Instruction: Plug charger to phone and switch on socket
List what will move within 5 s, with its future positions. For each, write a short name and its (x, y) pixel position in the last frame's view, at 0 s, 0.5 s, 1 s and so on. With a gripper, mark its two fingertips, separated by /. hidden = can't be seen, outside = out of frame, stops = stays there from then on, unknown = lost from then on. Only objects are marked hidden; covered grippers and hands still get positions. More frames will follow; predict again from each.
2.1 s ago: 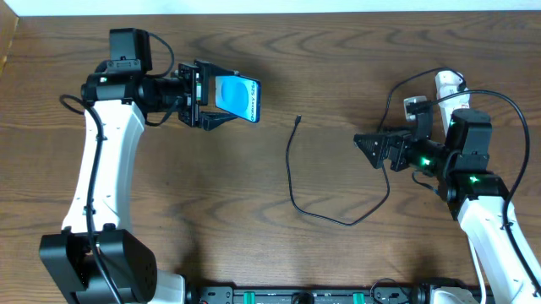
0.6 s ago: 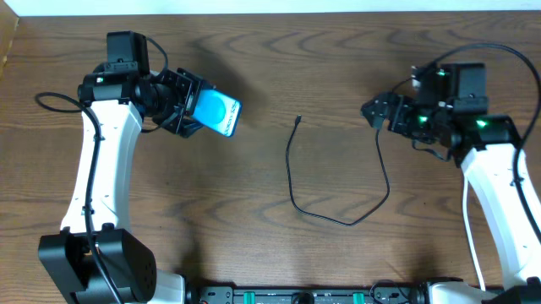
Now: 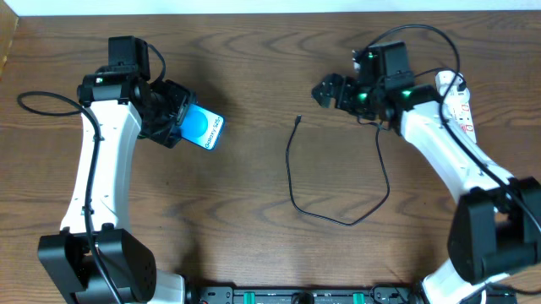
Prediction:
blue-screen smartphone: (197, 124) (194, 126) (201, 127) (201, 127) (202, 133) (209, 136) (218, 132) (224, 124) (229, 119) (229, 119) (237, 111)
robot's left gripper: (180, 132)/(194, 103) (178, 134)/(193, 105) (185, 134)/(199, 105) (185, 134)/(199, 106) (187, 139)/(200, 110) (193, 148)/(205, 119) (210, 136)/(220, 107) (221, 132)/(229, 101) (226, 131)/(233, 100) (227, 131)/(234, 100) (229, 127)/(234, 103)
robot's right gripper: (310, 91)/(341, 102) (288, 115)/(305, 123) (280, 128)/(293, 135) (277, 124)/(289, 131) (277, 124)/(289, 132) (276, 126)/(290, 134) (296, 100)/(313, 103) (253, 115)/(268, 112) (235, 120)/(249, 117) (232, 119)/(239, 118) (236, 121)/(236, 121)

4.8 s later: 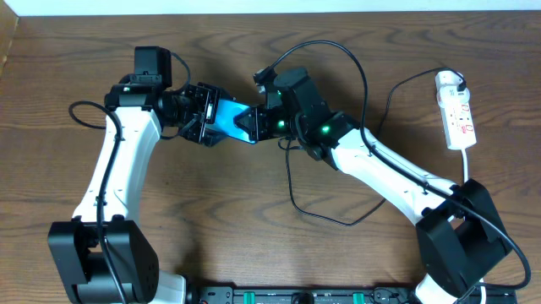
blue-screen smartphone: (230, 119) (248, 100) (254, 81) (251, 66) (248, 55) (246, 46) (244, 41) (238, 42) (237, 45) (239, 47) (241, 49)
robot's left gripper: (227, 131)/(234, 100) (228, 131)/(235, 99) (230, 98)/(241, 71) (234, 73)/(242, 55) (236, 50)/(241, 33) (235, 44)/(237, 26) (237, 35)/(237, 18) (238, 37)/(239, 21) (239, 37)/(240, 24) stops
robot's right gripper: (235, 120)/(235, 120) (246, 112)/(246, 112) (262, 71)/(262, 71) (250, 69)/(250, 69) (253, 56)/(253, 56) (251, 53)/(251, 53) (250, 46)/(250, 46) (242, 51)/(242, 51) (239, 56)/(239, 56) (244, 58)/(244, 58) (245, 59)/(245, 59)

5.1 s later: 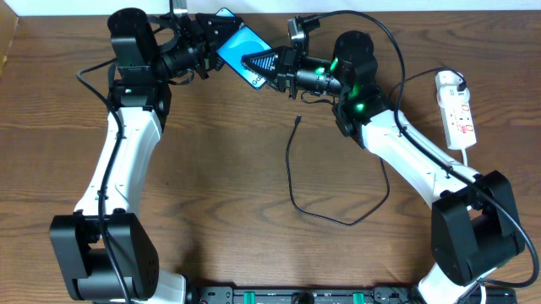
blue-screen smartphone: (242, 49) (241, 49) (237, 46) (233, 47) (215, 70) (206, 84) (210, 84) (211, 84) (209, 81) (198, 63) (193, 51)
black charging cable: (377, 148) (377, 148) (377, 148) (377, 148) (377, 148) (377, 148) (377, 148) (374, 147) (370, 146) (360, 143) (353, 142)
robot's left gripper: (242, 34)/(243, 22) (242, 33)/(242, 26) (242, 32)/(242, 28) (241, 31)/(242, 29) (206, 62)/(206, 61) (202, 68)/(203, 67) (212, 71)/(212, 69) (212, 71)/(212, 69) (212, 63)/(213, 62) (205, 43)/(205, 43) (202, 32)/(202, 32)
robot's right gripper: (245, 59)/(245, 59) (243, 58)/(243, 58) (240, 57)/(240, 57) (236, 56)/(237, 69) (257, 84)/(267, 98) (282, 108)/(297, 115) (283, 128)/(294, 132) (278, 127)/(283, 130) (260, 117)/(260, 117) (252, 106)/(252, 106) (238, 118)/(238, 118)

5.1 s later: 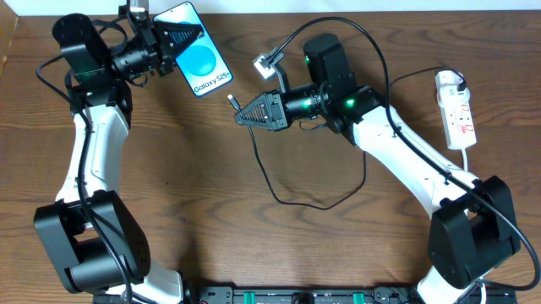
blue-screen smartphone: (193, 49) (193, 49) (193, 50) (195, 52) (198, 52) (198, 51) (196, 49) (195, 47) (199, 49) (207, 60) (239, 93)
black charging cable: (352, 142) (346, 141) (344, 140) (344, 140) (344, 140) (343, 139) (342, 138) (341, 137) (342, 137) (344, 142) (353, 156)
robot's left gripper: (202, 32)/(202, 31) (202, 32)/(202, 31) (202, 33)/(202, 32) (207, 36)/(207, 36) (209, 36)/(209, 36) (209, 36)/(209, 35) (207, 33)/(207, 32) (206, 31)/(206, 30) (209, 33)/(209, 32) (212, 42)/(212, 41) (254, 81)/(254, 81)
robot's right gripper: (237, 117)/(237, 117) (227, 120)/(227, 120) (226, 119)/(226, 119) (226, 118)/(226, 118) (226, 117)/(226, 117) (230, 113)/(230, 113) (224, 110)/(224, 110) (222, 105)/(222, 105) (226, 108)/(229, 107) (270, 89)/(278, 92) (300, 106)/(316, 108)

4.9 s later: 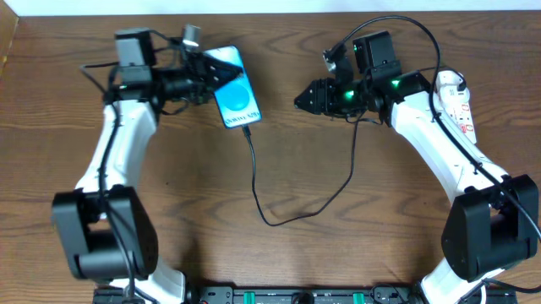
blue-screen smartphone: (232, 87) (266, 118) (273, 130) (279, 141) (279, 145) (276, 146) stops
black charging cable: (350, 154) (363, 166) (367, 170) (371, 174) stops
robot's left gripper: (244, 74)/(244, 73) (275, 109)/(275, 108) (287, 128)/(288, 128) (289, 135)/(290, 135) (286, 141)/(289, 139) (279, 140)/(292, 133) (267, 136)/(286, 129) (246, 135)/(267, 128) (217, 98)/(249, 90) (189, 87)/(227, 76) (189, 87)/(227, 77)
robot's right gripper: (295, 103)/(310, 106) (322, 119)/(341, 120) (334, 114)/(355, 114) (329, 116)/(351, 116) (329, 116)/(351, 115) (329, 116)/(351, 115) (329, 117)/(351, 116) (329, 119)/(352, 118) (332, 118)/(353, 118) (338, 111)/(359, 112) (339, 112)/(360, 112)

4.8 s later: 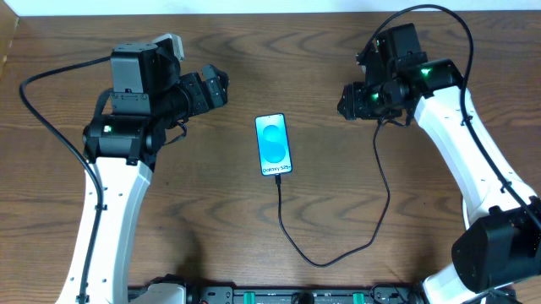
robot's right gripper: (339, 108)/(360, 109) (339, 111)/(360, 111) (352, 105)/(361, 106) (434, 91)/(434, 91) (486, 100)/(486, 100) (477, 107)/(477, 107) (463, 105)/(463, 105) (462, 103)/(462, 103) (459, 104)/(459, 104) (458, 106)/(458, 106) (456, 109)/(456, 109)

